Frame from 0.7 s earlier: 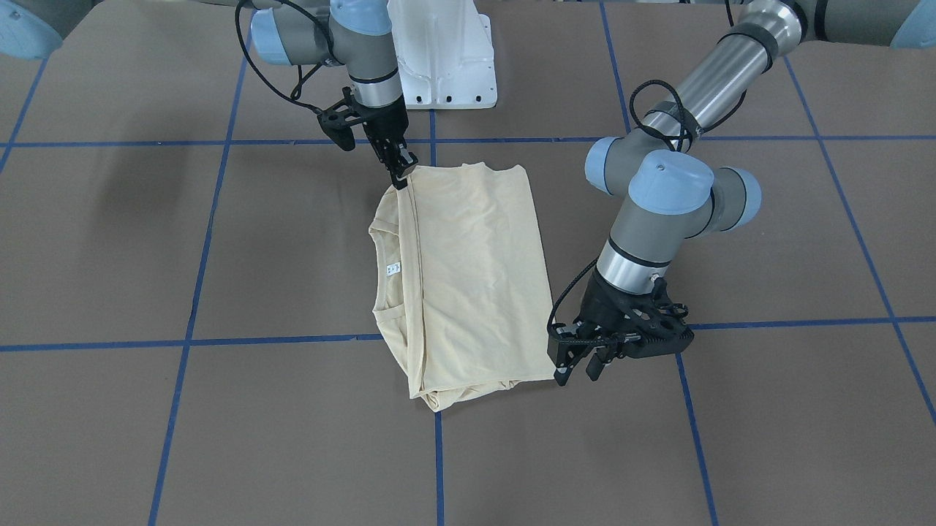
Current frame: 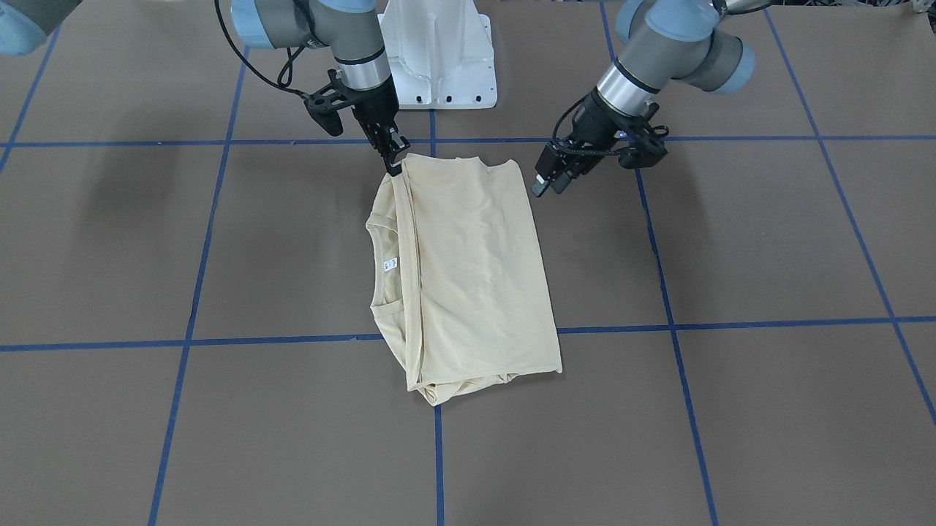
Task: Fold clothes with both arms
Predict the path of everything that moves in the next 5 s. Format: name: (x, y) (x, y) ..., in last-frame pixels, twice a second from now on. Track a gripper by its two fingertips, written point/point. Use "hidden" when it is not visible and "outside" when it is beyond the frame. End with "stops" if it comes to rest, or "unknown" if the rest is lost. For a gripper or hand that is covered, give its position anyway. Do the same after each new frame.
robot's left gripper: (554, 193)/(535, 195) (524, 168)/(509, 173) (521, 173)/(508, 178) (520, 171)/(508, 176) (518, 163)/(505, 168) (509, 160)/(509, 160) (508, 142)/(508, 142) (519, 98)/(519, 98) (525, 198)/(525, 199) (532, 272)/(532, 272) (568, 326)/(560, 329)
robot's right gripper: (396, 176)/(394, 175) (395, 175)/(394, 174) (396, 174)/(395, 173) (397, 172)/(396, 171) (397, 172)/(396, 171) (397, 172)/(396, 171) (393, 167)/(391, 166) (374, 131)/(373, 130) (386, 217)/(384, 216) (407, 309)/(405, 307) (400, 363)/(381, 346)

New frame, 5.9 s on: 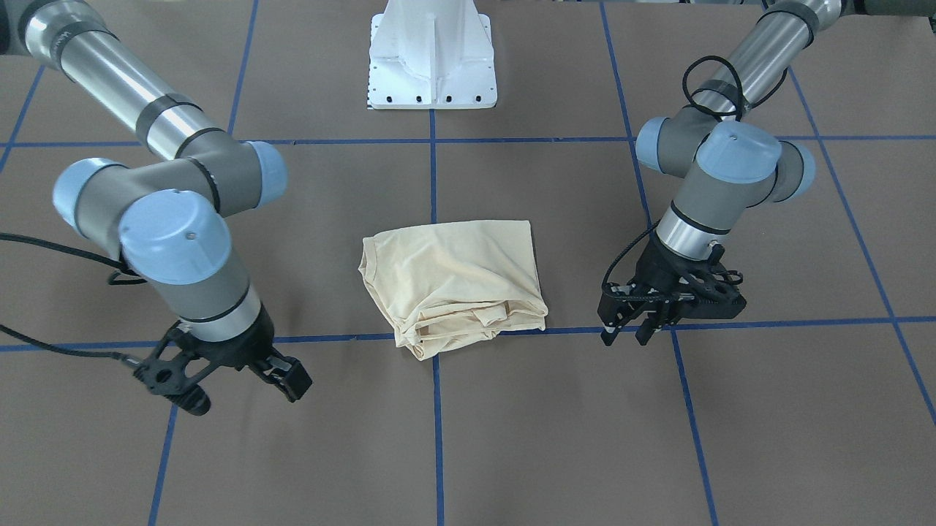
robot's left gripper: (637, 342)/(605, 342) (779, 341)/(739, 330) outside/(889, 282) outside outside stops
robot's right gripper: (297, 396)/(248, 368) (125, 388)/(64, 374) outside outside outside outside outside outside stops

